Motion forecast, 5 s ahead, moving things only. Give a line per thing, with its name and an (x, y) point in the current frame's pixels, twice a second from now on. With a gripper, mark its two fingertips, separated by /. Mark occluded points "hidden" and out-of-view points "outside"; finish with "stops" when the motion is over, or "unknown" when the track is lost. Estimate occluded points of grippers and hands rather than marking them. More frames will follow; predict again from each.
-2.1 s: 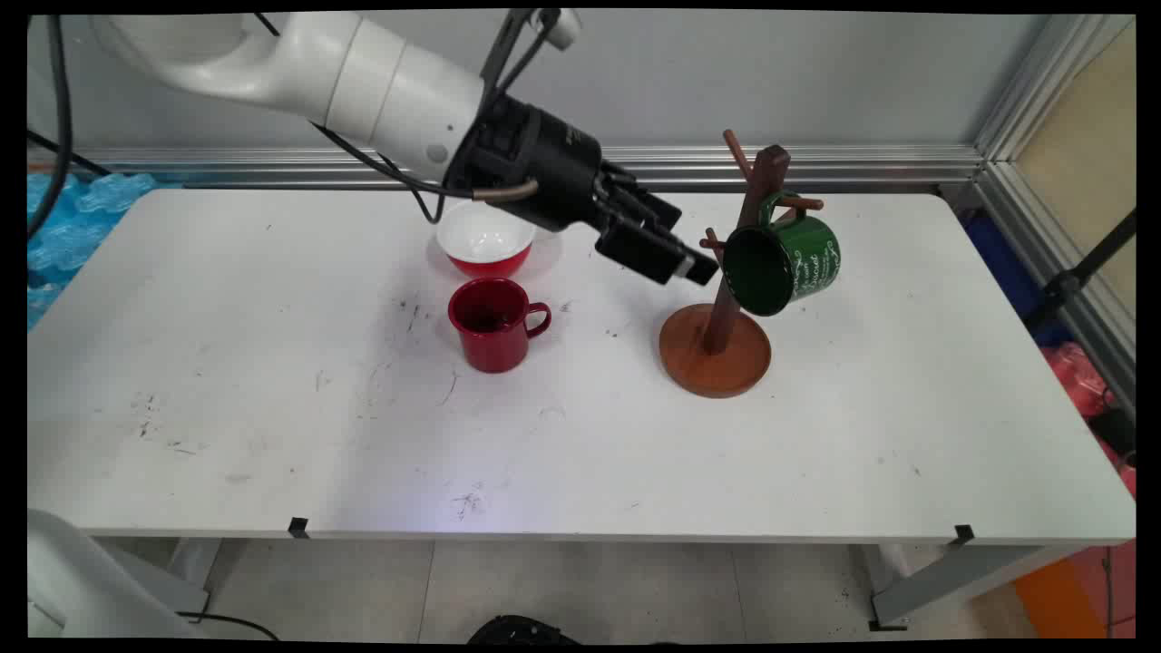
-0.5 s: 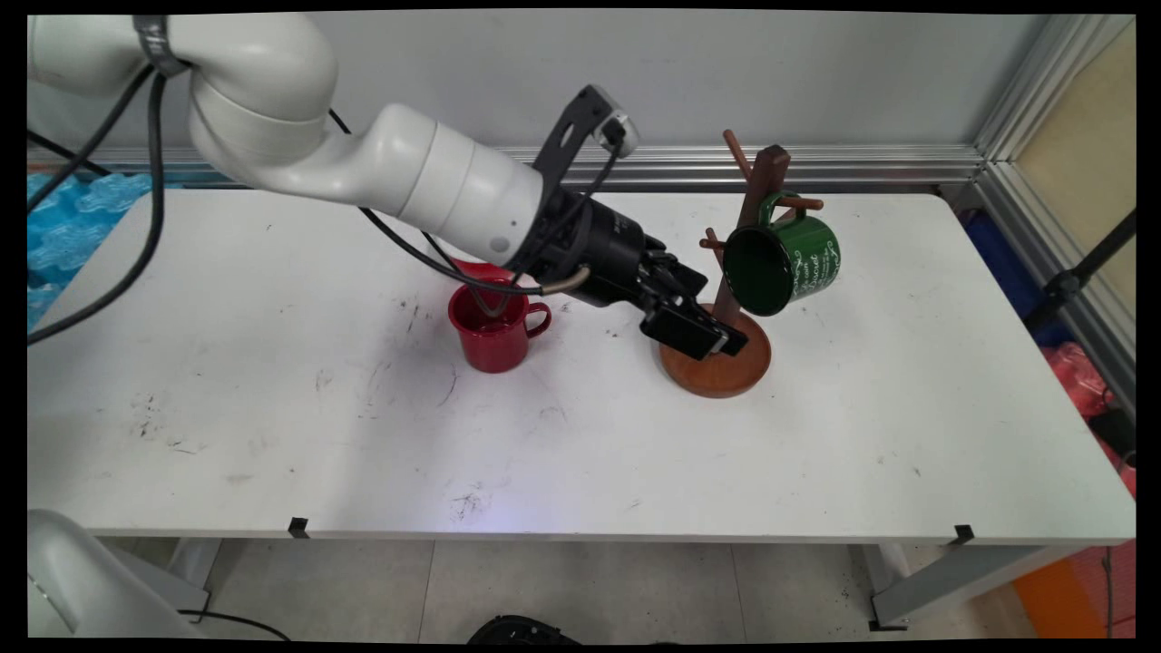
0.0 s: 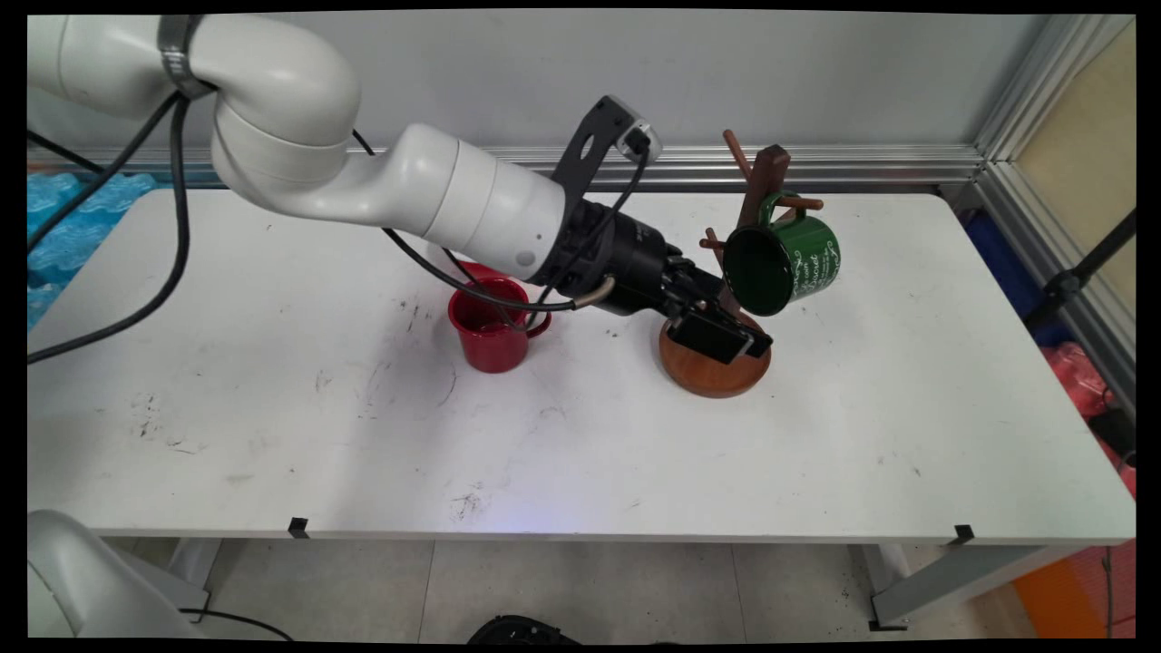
black robot gripper: (766, 346)/(727, 290) (786, 345)/(748, 287) (802, 339)/(764, 280) (817, 333)/(779, 273) (821, 325)/(784, 267) (826, 318)/(789, 261) (826, 308)/(794, 258) (814, 295)/(798, 268) (807, 286)/(800, 274) stops

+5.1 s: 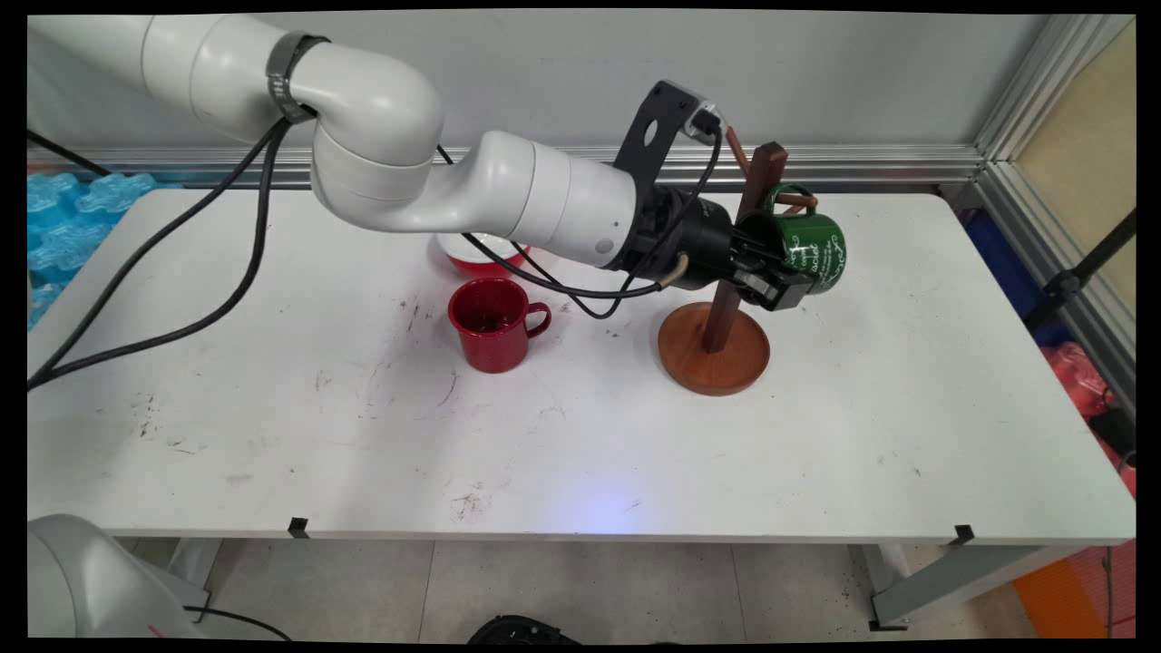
green mug with white lettering: (793, 250) (795, 249) (802, 250) (811, 256) (820, 262) (829, 267) (838, 271) (844, 273) (851, 276) (849, 275) (829, 274)
black robot gripper: (807, 283)/(800, 272) (811, 279)/(804, 269) (818, 281)/(811, 270) (829, 288)/(821, 276) (839, 294)/(832, 282) (849, 300)/(842, 287) (858, 302)/(851, 289) (866, 304)/(859, 291) (873, 307)/(866, 295) (871, 308)/(864, 295) (847, 307)/(840, 295)

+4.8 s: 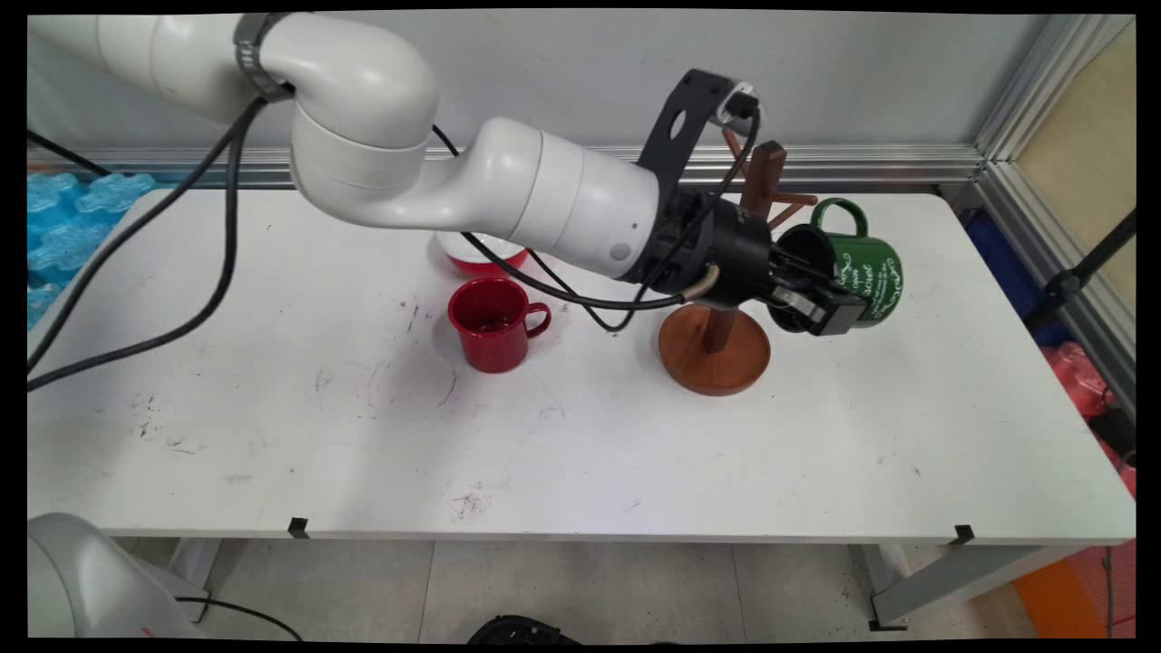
green mug with white lettering: (840, 274) (813, 274) (780, 280) (748, 292) (713, 311) (678, 329) (644, 342) (614, 353) (585, 361) (553, 370) (526, 380)
black robot gripper: (860, 307)/(853, 294) (827, 308)/(822, 296) (790, 316)/(786, 303) (754, 328)/(751, 316) (712, 347)/(710, 335) (669, 365)/(668, 352) (630, 378)/(631, 365) (594, 388)/(597, 375) (561, 393)/(566, 380) (526, 401)/(531, 388) (498, 411)/(503, 399)

